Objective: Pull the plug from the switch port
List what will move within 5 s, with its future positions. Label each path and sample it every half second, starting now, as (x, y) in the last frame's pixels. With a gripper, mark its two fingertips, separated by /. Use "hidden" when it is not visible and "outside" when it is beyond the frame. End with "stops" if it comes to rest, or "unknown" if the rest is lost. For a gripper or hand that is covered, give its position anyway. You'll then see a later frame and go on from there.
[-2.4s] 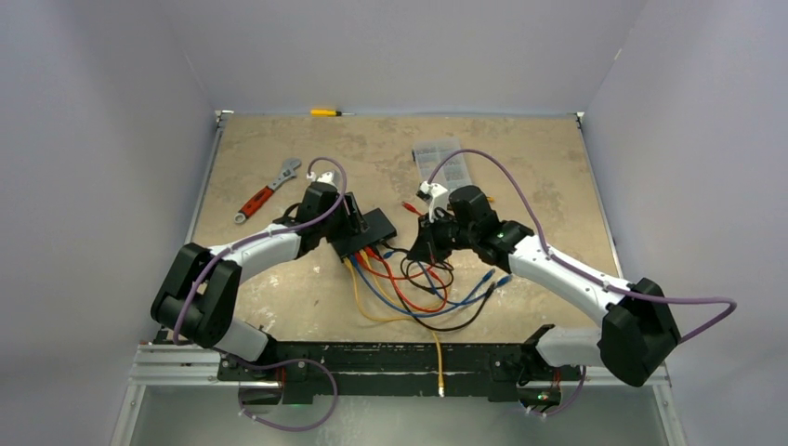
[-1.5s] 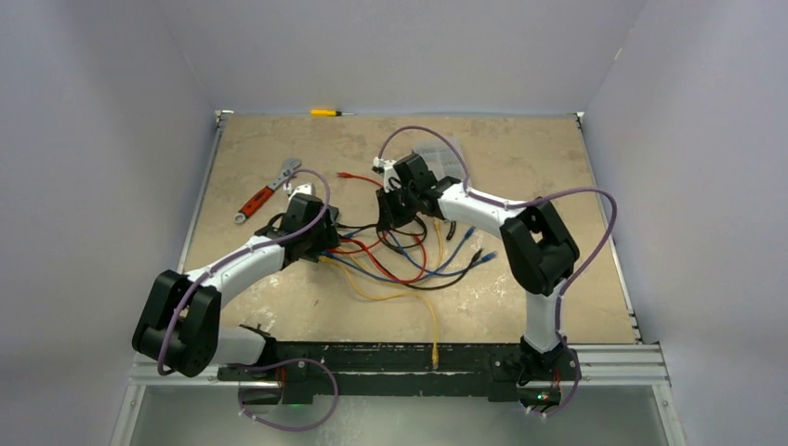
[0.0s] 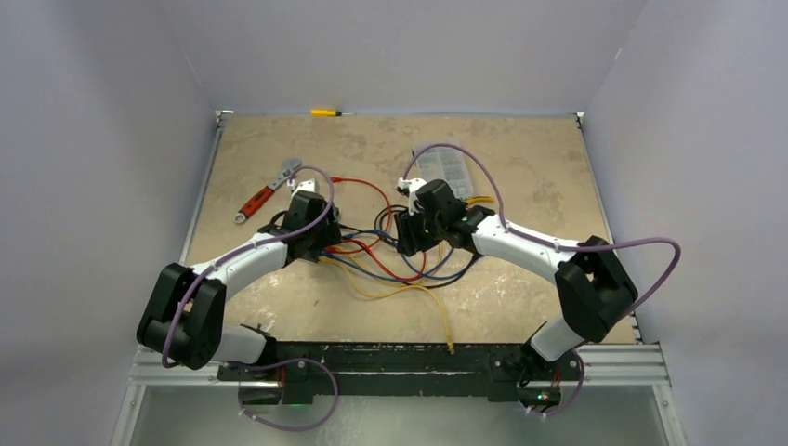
blue ethernet cable: (415, 266) (415, 266) (413, 256) (402, 229) (404, 197) (415, 170) (423, 152) (416, 126) (444, 92) (494, 87) (531, 93)
red ethernet cable: (393, 260) (393, 260) (394, 252) (398, 256) (395, 259) (395, 261) (396, 256) (398, 245) (405, 234) (410, 227) (409, 223)
robot's left gripper: (317, 240)/(340, 235) (318, 240)/(340, 235) (318, 241)/(340, 236) (318, 241)/(340, 236) (318, 244)/(341, 239) (317, 246)/(346, 240) (317, 238)/(348, 232) (340, 224)/(368, 222) (339, 223)/(368, 218) (340, 226)/(368, 221) (339, 231)/(367, 225)
robot's right gripper: (398, 250)/(412, 242) (402, 264)/(408, 261) (405, 251)/(405, 251) (400, 231)/(400, 231) (401, 211)/(401, 211) (417, 184)/(417, 184) (422, 164)/(422, 164) (398, 132)/(398, 132) (441, 86)/(441, 86) (493, 79)/(493, 79) (543, 88)/(543, 88)

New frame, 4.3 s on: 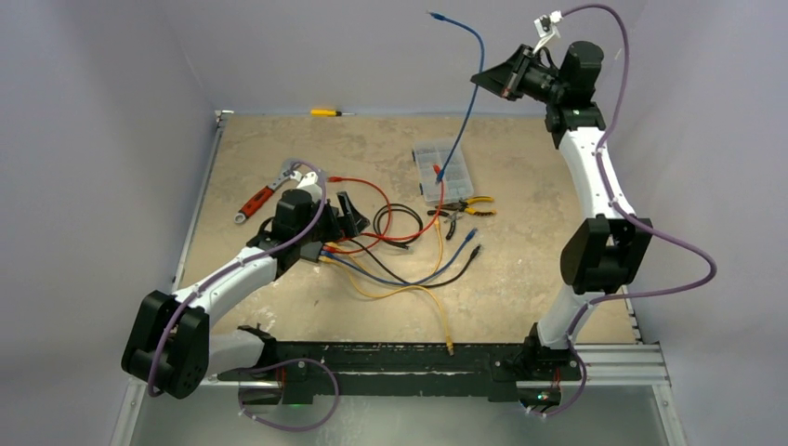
blue ethernet cable: (478, 84) (525, 95) (542, 90) (508, 113) (495, 106) (512, 110) (519, 173) (515, 198) (515, 187) stops
red ethernet cable: (411, 228) (408, 224) (412, 219) (411, 222) (408, 222) (398, 274) stops
robot's left gripper: (340, 225)/(368, 220) (340, 229)/(368, 223) (342, 233)/(370, 228) (385, 230)/(411, 234) (409, 216)/(434, 224) (396, 204)/(426, 211) (373, 214)/(405, 219) (366, 223)/(396, 224) (361, 232)/(389, 233) (357, 229)/(386, 228) (332, 228)/(364, 225)
robot's right gripper: (474, 77)/(474, 77) (526, 83)/(526, 83) (543, 82)/(543, 82) (503, 111)/(503, 111) (486, 114)/(486, 114) (505, 111)/(505, 111) (524, 148)/(524, 148) (516, 175)/(516, 175) (520, 152)/(527, 154) (504, 130)/(533, 139) (454, 159)/(479, 163)

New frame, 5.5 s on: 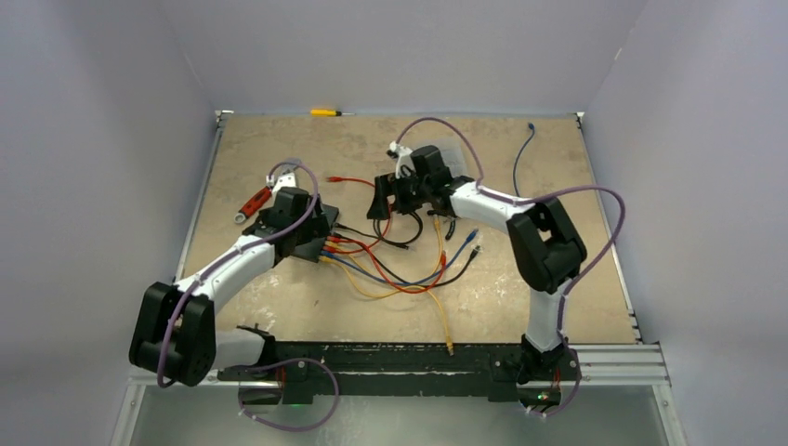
black network switch: (311, 230) (311, 230) (314, 234) (322, 245) (328, 258) stops
coiled black cable: (392, 227) (388, 225) (391, 229) (400, 240) (408, 253) stops
red ethernet cable: (376, 214) (376, 214) (378, 218) (387, 229) (395, 240) stops
red ethernet cable: (398, 276) (398, 276) (400, 278) (406, 286) (413, 293) stops
blue ethernet cable: (403, 282) (403, 282) (405, 285) (413, 293) (421, 302) stops
black ethernet cable: (411, 278) (411, 278) (413, 281) (418, 288) (426, 294) stops
yellow ethernet cable: (401, 292) (401, 292) (404, 295) (414, 303) (425, 311) stops
yellow ethernet cable: (401, 271) (401, 271) (404, 274) (411, 282) (417, 287) stops
robot's left gripper: (289, 235)/(324, 225) (278, 237)/(309, 222) (294, 230)/(320, 218) (306, 245)/(325, 235) (306, 260)/(326, 249) (300, 258)/(325, 245) (306, 255)/(327, 243) (308, 253)/(327, 243) stops
robot's right gripper: (369, 214)/(391, 207) (335, 223)/(356, 214) (337, 233)/(350, 227) (347, 250)/(355, 245) (349, 256)/(358, 251) (339, 258)/(349, 251) (359, 251)/(366, 248) (351, 249)/(356, 248) (348, 250)/(352, 249) stops

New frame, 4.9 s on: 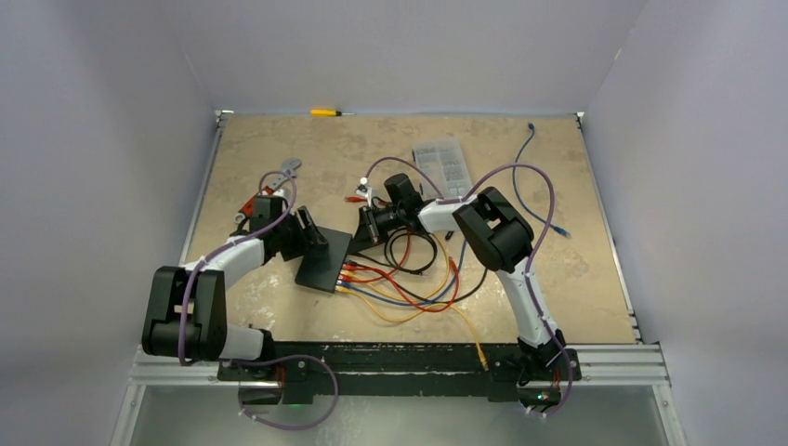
coiled black cable: (405, 254) (408, 255) (412, 257) (414, 256) (414, 256) (421, 265) (422, 267) (422, 267) (424, 266) (425, 262) (427, 249)
robot's right gripper: (349, 253)/(350, 253) (351, 252)/(351, 252) (358, 254)/(359, 254) (364, 234)/(368, 233) (373, 230)/(390, 222) (380, 259)/(401, 246) (381, 263)/(403, 249) (405, 280)/(421, 270) (407, 278)/(413, 274) (406, 272)/(406, 272) (409, 256)/(409, 256)

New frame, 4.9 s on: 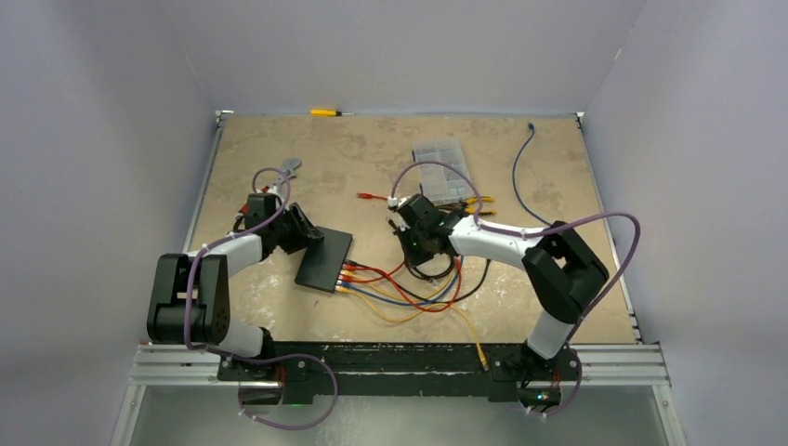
coiled black cable: (426, 253) (431, 222) (437, 199) (443, 177) (454, 142) (463, 129) (484, 155) (529, 187) (539, 198) stops
red ethernet cable: (399, 238) (410, 234) (417, 230) (425, 227) (428, 239) (401, 236) stops
robot's right gripper: (408, 262)/(408, 262) (416, 225)/(416, 225) (435, 193)/(435, 193) (443, 169)/(443, 169) (447, 139)/(447, 139) (453, 123)/(453, 123) (471, 151)/(471, 151) (525, 174)/(525, 174) (534, 179)/(534, 179) (540, 182)/(540, 182) (538, 168)/(552, 178)

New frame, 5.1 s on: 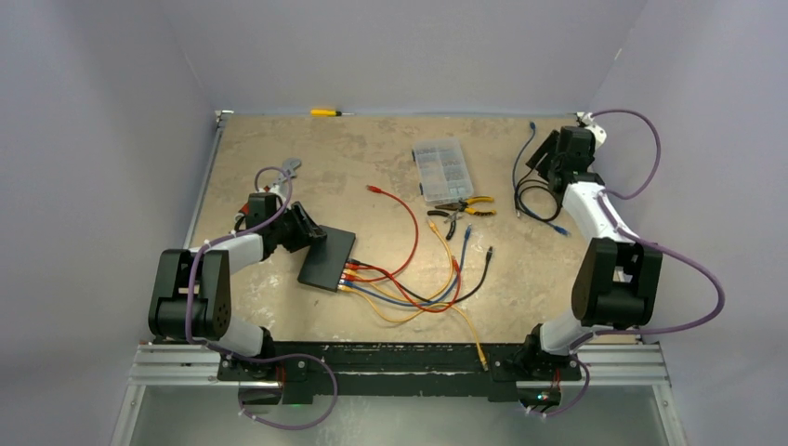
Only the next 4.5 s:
robot's right gripper: (536, 160)/(556, 174) (511, 160)/(535, 173) (443, 182)/(467, 185) (378, 230)/(397, 226) (348, 247)/(360, 245) (341, 239)/(352, 239) (357, 235)/(369, 233) (372, 245)/(381, 244) (365, 252)/(371, 251) (359, 253)/(365, 252)

